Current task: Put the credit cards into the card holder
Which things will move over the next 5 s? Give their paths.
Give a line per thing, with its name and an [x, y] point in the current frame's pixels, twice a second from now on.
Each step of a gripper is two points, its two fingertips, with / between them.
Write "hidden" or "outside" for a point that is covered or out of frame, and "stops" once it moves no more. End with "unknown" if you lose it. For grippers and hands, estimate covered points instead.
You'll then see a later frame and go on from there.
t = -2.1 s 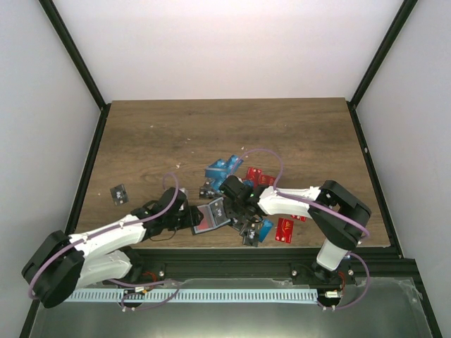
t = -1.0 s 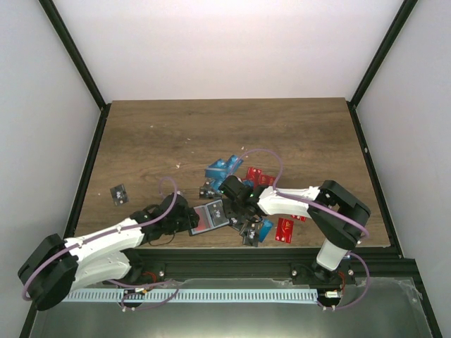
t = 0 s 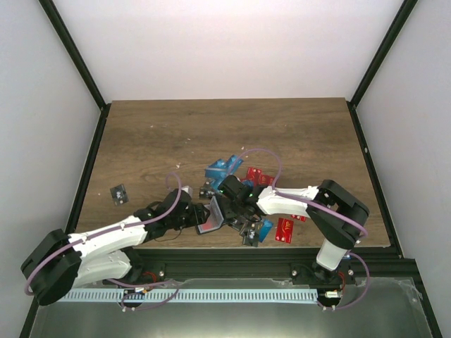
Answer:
black card holder: [211, 215] [213, 214] [217, 213] [215, 214] [208, 216] [201, 219] [201, 219] [201, 218] [201, 218] [203, 217] [205, 216]
robot's left gripper: [195, 216]/[210, 212] [201, 212]/[215, 209] [208, 205]/[222, 202] [209, 202]/[223, 199] [199, 204]/[213, 201] [197, 205]/[212, 204] [198, 219]/[205, 219] [193, 215]/[199, 214] [195, 219]/[200, 219] [199, 218]/[202, 218] [199, 218]/[202, 218]
robot's right gripper: [228, 208]/[229, 208] [227, 208]/[228, 208] [227, 208]/[228, 207] [225, 208]/[226, 208] [211, 212]/[212, 212] [211, 214]/[211, 214] [210, 214]/[211, 214] [210, 214]/[211, 214] [209, 214]/[212, 214] [214, 214]/[221, 212] [213, 209]/[218, 208]

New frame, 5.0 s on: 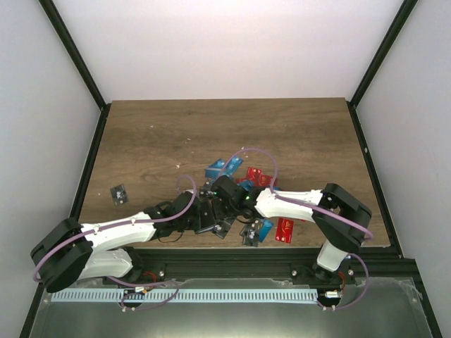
robot's right gripper: [213, 209]/[218, 208] [214, 209]/[216, 209] [212, 210]/[212, 210] [208, 212]/[208, 212] [205, 212]/[205, 212] stops

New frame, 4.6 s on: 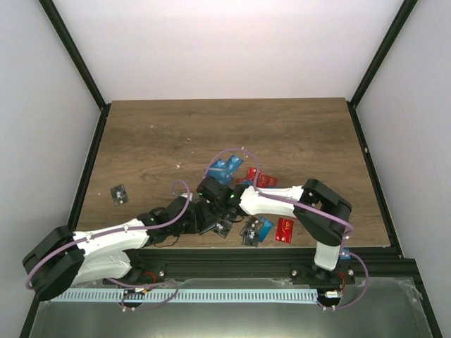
robot's left gripper: [197, 220]/[200, 220] [197, 220]/[200, 220] [197, 220]/[200, 220] [196, 221]/[199, 221] [195, 222]/[198, 221] [179, 210]/[198, 209] [138, 168]/[165, 160] [118, 176]/[144, 167] [115, 166]/[141, 159] [109, 164]/[135, 156] [119, 162]/[144, 157]
robot's right gripper: [205, 212]/[205, 212] [204, 213]/[204, 213] [202, 214]/[202, 214] [203, 216]/[203, 216] [200, 218]/[200, 218] [195, 202]/[217, 196] [262, 142]/[287, 147] [297, 167]/[322, 172] [294, 156]/[320, 156] [294, 163]/[321, 161] [294, 158]/[319, 156]

